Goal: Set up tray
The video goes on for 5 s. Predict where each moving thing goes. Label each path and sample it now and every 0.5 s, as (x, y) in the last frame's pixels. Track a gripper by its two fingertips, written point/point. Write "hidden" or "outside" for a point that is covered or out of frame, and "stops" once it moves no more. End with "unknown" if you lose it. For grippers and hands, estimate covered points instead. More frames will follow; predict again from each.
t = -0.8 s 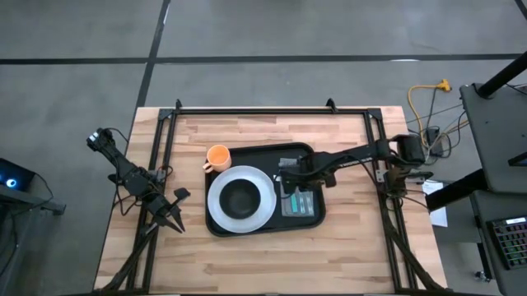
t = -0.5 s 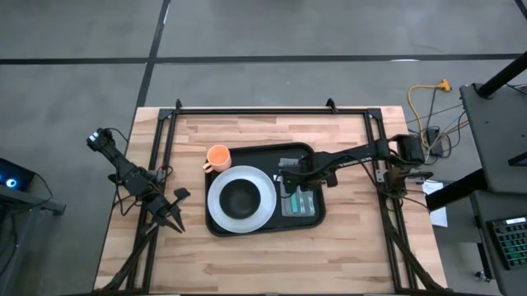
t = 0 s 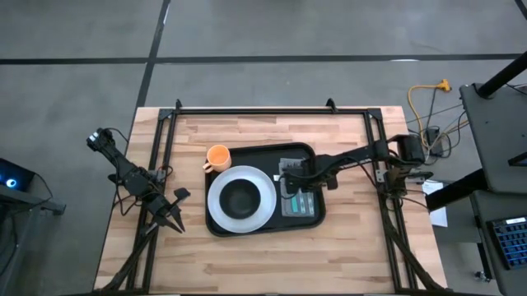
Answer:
robot's right gripper: (307, 189)/(307, 189) (306, 189)/(309, 189) (308, 187)/(312, 186) (295, 178)/(299, 177) (275, 184)/(277, 180) (274, 205)/(273, 200) (304, 179)/(303, 175) (321, 171)/(321, 167) (326, 171)/(326, 167) stops

